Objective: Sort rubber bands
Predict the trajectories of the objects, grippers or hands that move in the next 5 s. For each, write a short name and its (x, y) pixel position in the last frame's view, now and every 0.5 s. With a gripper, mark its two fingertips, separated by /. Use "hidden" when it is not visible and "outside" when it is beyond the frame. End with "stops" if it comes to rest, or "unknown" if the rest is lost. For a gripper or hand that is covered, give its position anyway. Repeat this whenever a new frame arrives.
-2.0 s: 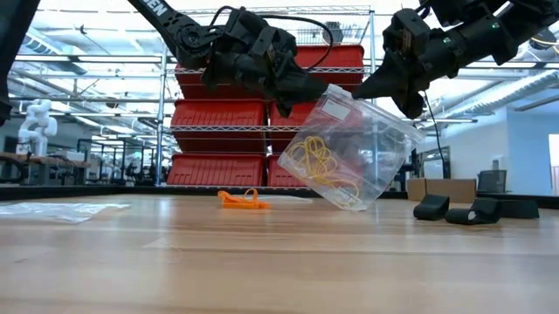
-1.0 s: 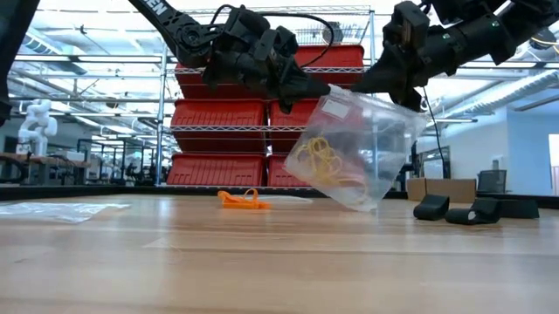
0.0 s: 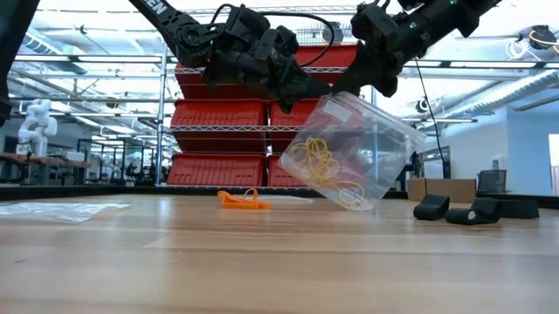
clear zip bag of yellow rubber bands: (351, 149) (355, 155) (363, 158) (369, 160) (367, 159) (369, 159) (372, 160) (371, 158) (369, 154) (364, 157) (359, 159)
robot's left gripper: (329, 89)/(329, 89) (325, 95)/(325, 95) (324, 97)/(324, 95) (328, 107)/(327, 97) (342, 99)/(340, 88) (342, 97)/(342, 97) (342, 100)/(342, 100) (337, 110)/(336, 104) (342, 96)/(341, 93) (339, 99)/(339, 99) (336, 104)/(336, 104)
robot's right gripper: (333, 91)/(333, 91) (346, 107)/(346, 107) (355, 116)/(355, 116) (350, 107)/(350, 107) (349, 106)/(349, 106) (350, 106)/(350, 106) (352, 109)/(352, 109) (351, 101)/(351, 102) (350, 98)/(350, 98) (356, 104)/(356, 105) (379, 122)/(379, 122)

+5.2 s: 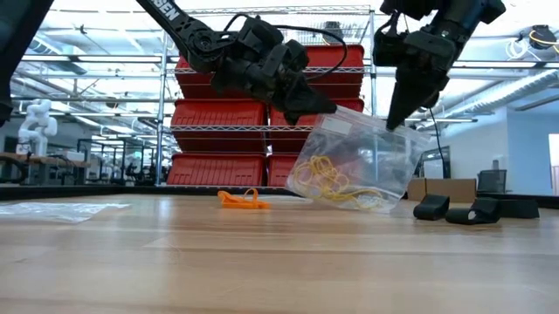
clear zip bag of yellow rubber bands: (356, 160) (354, 162) (346, 178) (337, 195) (362, 203) (409, 205) (435, 206) (495, 207) (507, 208) stops
clear zip bag with white label: (274, 199) (274, 199) (274, 199) (274, 199) (274, 199) (274, 199) (274, 199) (274, 199) (274, 199) (274, 199) (280, 181)
robot's left gripper: (333, 108)/(333, 108) (329, 113)/(329, 113) (319, 138)/(319, 138) (322, 145)/(324, 142) (314, 118)/(316, 110) (310, 110)/(310, 100) (314, 89)/(315, 85) (291, 88)/(291, 87) (250, 105)/(251, 104) (237, 102)/(237, 101) (235, 102)/(236, 102)
robot's right gripper: (392, 129)/(392, 129) (416, 140)/(416, 141) (419, 142)/(420, 144) (369, 155)/(370, 155) (389, 207)/(389, 207) (432, 166)/(432, 166) (435, 206)/(435, 206) (519, 205)/(519, 205) (376, 113)/(376, 114) (298, 160)/(300, 155) (287, 197)/(287, 189)

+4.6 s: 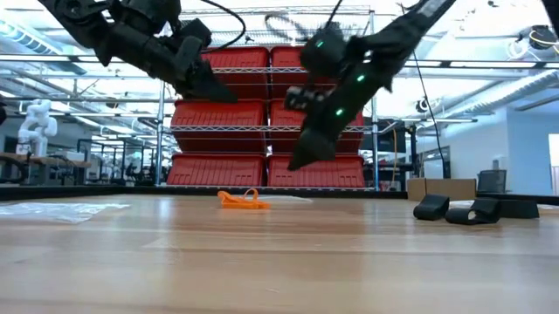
clear zip bag with white label: (274, 199) (282, 176) (289, 154) (297, 132) (299, 129) (298, 129) (298, 129) (298, 130) (296, 131) (291, 135) (287, 137)
robot's left gripper: (237, 99)/(238, 98) (235, 102)/(236, 102) (234, 105)/(234, 104) (252, 88)/(252, 83) (264, 81)/(266, 76) (271, 86)/(271, 84) (271, 85)/(271, 85) (271, 85)/(271, 85) (271, 85)/(271, 85) (271, 86)/(271, 86) (269, 90)/(269, 90)
robot's right gripper: (289, 168)/(292, 162) (288, 199)/(288, 192) (315, 186)/(315, 186) (324, 101)/(324, 101) (327, 96)/(327, 96) (327, 96)/(327, 96) (327, 96)/(327, 96) (286, 57)/(287, 62) (273, 72)/(274, 77) (275, 81)/(275, 81) (299, 98)/(299, 98)

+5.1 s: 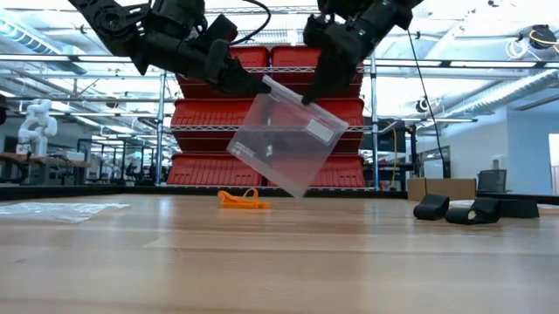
clear zip bag with white label: (286, 137) (286, 137) (286, 139) (285, 141) (282, 142) (284, 143) (282, 143) (281, 143) (276, 144) (271, 143) (267, 143)
robot's left gripper: (269, 90)/(269, 90) (269, 90)/(269, 90) (266, 97)/(266, 97) (266, 97)/(266, 97) (266, 97)/(266, 97) (265, 100)/(265, 100) (265, 99)/(265, 99) (265, 101)/(265, 101) (265, 101)/(265, 101) (263, 104)/(263, 104) (266, 99)/(266, 99)
robot's right gripper: (306, 104)/(306, 104) (336, 123)/(336, 123) (336, 106)/(336, 108) (304, 87)/(304, 87) (298, 104)/(298, 104) (297, 99)/(297, 99) (293, 111)/(293, 111) (294, 105)/(294, 105) (282, 113)/(282, 113) (277, 133)/(277, 133) (268, 128)/(271, 129)

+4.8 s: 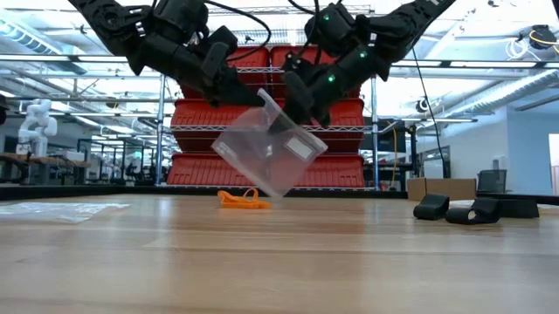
clear zip bag with white label: (269, 144) (263, 140) (269, 145) (275, 150) (278, 152) (278, 152) (278, 151) (285, 144) (286, 137) stops
wide black rubber band: (516, 208) (516, 208) (516, 208) (516, 208) (514, 208) (511, 208) (393, 123) (315, 81) (300, 86) (300, 92) (301, 92)
robot's left gripper: (263, 104)/(263, 104) (265, 102)/(265, 102) (261, 109)/(261, 109) (261, 109)/(261, 109) (261, 109)/(261, 109) (261, 109)/(261, 109) (261, 108)/(261, 108) (265, 99)/(265, 99) (269, 92)/(269, 92) (270, 88)/(270, 88) (270, 88)/(270, 88)
robot's right gripper: (270, 131)/(270, 131) (265, 125)/(273, 129) (279, 94)/(283, 103) (385, 95)/(383, 107) (515, 180)/(505, 188) (499, 216)/(495, 216) (369, 117)/(369, 117) (305, 75)/(305, 75) (287, 90)/(287, 90) (292, 97)/(293, 98) (291, 95)/(292, 95)

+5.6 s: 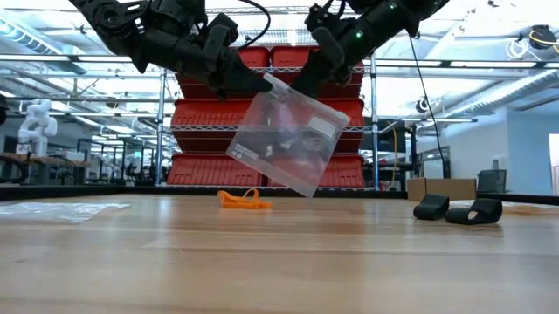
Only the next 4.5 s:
clear zip bag with white label: (287, 135) (289, 134) (290, 132) (280, 132) (271, 129) (284, 130) (292, 126) (296, 125) (288, 134) (287, 136)
wide black rubber band: (303, 92) (303, 74) (301, 81) (304, 91) (302, 101) (299, 101) (299, 125) (299, 147) (294, 158) (294, 160)
robot's right gripper: (289, 89)/(294, 92) (295, 70)/(296, 71) (291, 73)/(292, 73) (296, 89)/(296, 89) (294, 98)/(294, 98) (287, 90)/(287, 90) (288, 87)/(288, 92) (319, 48)/(318, 58) (420, 142)/(413, 151) (438, 194)/(437, 205)

